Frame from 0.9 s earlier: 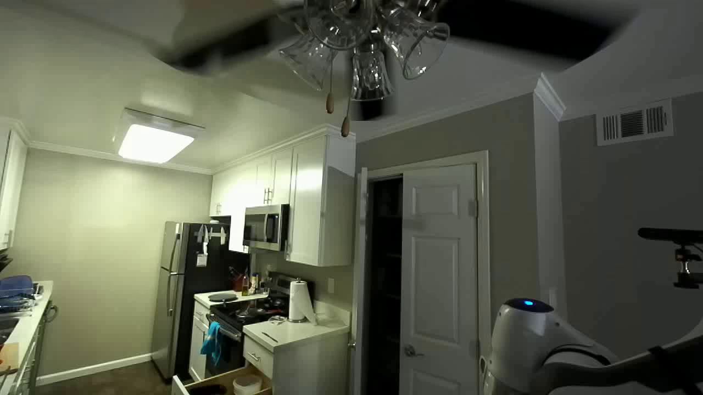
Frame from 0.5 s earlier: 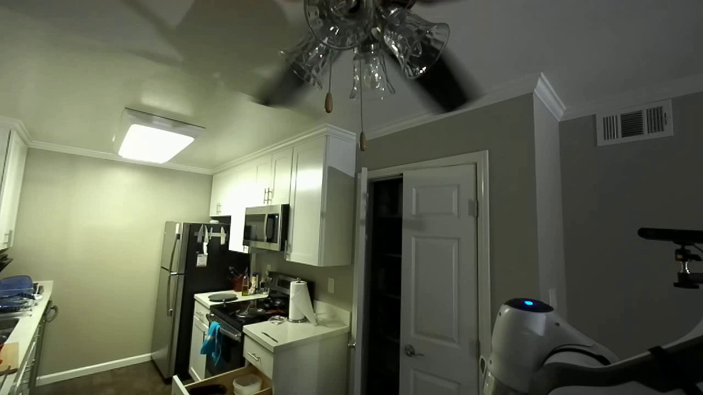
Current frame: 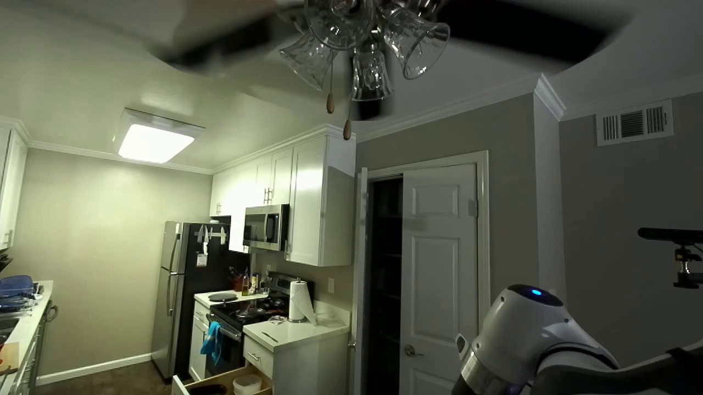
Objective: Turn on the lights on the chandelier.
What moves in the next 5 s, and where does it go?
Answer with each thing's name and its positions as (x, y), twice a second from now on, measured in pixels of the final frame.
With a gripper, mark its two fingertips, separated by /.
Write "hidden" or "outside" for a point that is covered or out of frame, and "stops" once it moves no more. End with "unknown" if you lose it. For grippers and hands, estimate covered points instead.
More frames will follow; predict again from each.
wooden pull-chain knob: (347, 129) (362, 141) (362, 142) (361, 141) (347, 128) hidden hidden (349, 136) (356, 136) (345, 134) (347, 139)
gripper: outside (392, 349)/(368, 366) (355, 261)/(331, 266) (343, 193)/(318, 189) (347, 181)/(322, 174) (368, 152)/(344, 142) (364, 142)/(337, 134) (356, 132)/(328, 124) (350, 125)/(332, 120) (339, 123)/(334, 122) (342, 130)/(338, 129)

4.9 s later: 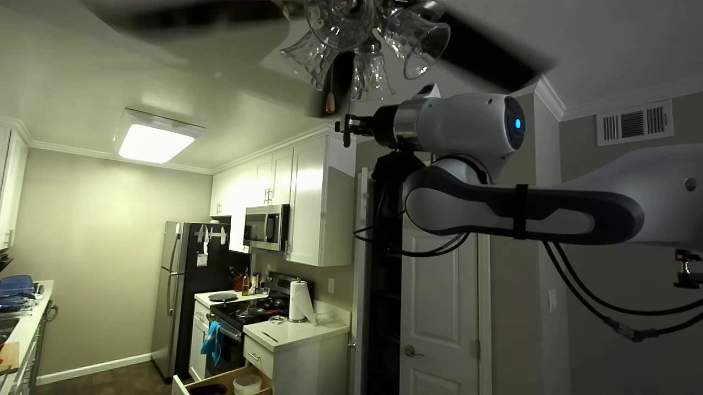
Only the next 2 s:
gripper: (341, 128)/(337, 127) (351, 139)/(347, 139) (353, 140)/(344, 139) (359, 155)/(336, 155) (365, 164)/(336, 164)

